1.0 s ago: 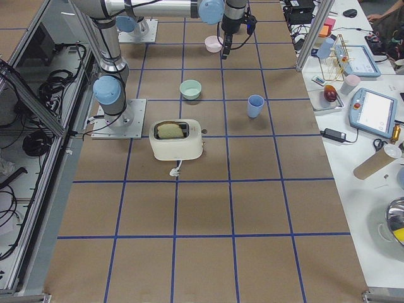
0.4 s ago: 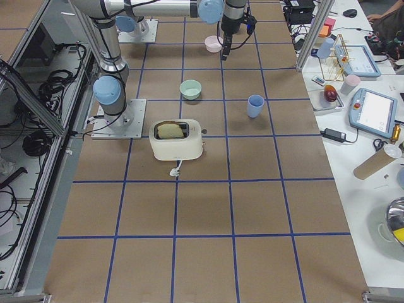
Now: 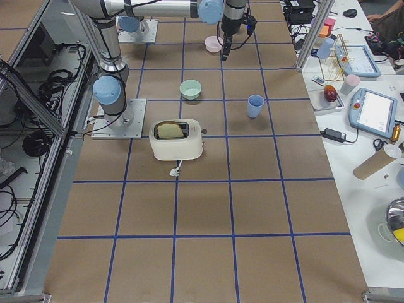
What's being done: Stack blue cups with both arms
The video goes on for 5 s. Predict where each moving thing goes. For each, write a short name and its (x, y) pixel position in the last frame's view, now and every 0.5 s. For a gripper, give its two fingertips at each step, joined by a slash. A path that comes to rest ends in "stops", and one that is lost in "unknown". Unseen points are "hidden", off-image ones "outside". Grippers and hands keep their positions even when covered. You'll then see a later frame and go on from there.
blue cup: (255, 106) (255, 106) (255, 106) (255, 106) (255, 106) (255, 106) (256, 101) (258, 95) (259, 89) (258, 59) (256, 47)
blue cup: hidden hidden (223, 18) (230, 24) (240, 32) (249, 45) hidden hidden hidden (251, 59) (251, 59)
robot's left gripper: (230, 1)/(232, 10) (234, 11)/(237, 19) (233, 19)/(235, 23) (239, 22)/(239, 22) (243, 31)/(243, 31) (252, 43)/(252, 44) (251, 54)/(251, 55) (249, 49)/(252, 56) (241, 22)/(243, 32) outside/(225, 4) outside/(216, 4)
robot's right gripper: (225, 48)/(224, 60) (228, 52)/(226, 64) (243, 69)/(243, 82) (255, 88)/(256, 102) (257, 97)/(257, 110) (255, 103)/(256, 116) (254, 110)/(254, 117) (256, 111)/(256, 112) (260, 93)/(260, 94) (258, 59)/(258, 60) (250, 43)/(249, 44)

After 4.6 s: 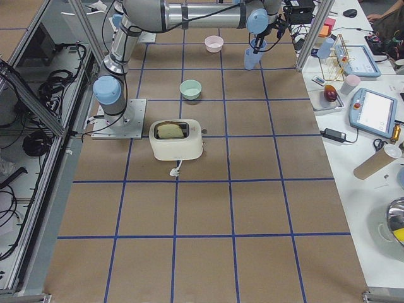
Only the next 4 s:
blue cup: (258, 50) (255, 46) (253, 42) (253, 43) (252, 47) (252, 52) stops
robot's left gripper: outside/(221, 3) outside/(216, 2) outside stops
robot's right gripper: (255, 52)/(255, 53) (249, 42)/(249, 43) (250, 43)/(250, 44) (250, 45)/(250, 45) (251, 47)/(251, 48) (254, 40)/(251, 50) (251, 42)/(250, 53) (236, 51)/(237, 63) (223, 53)/(222, 65)

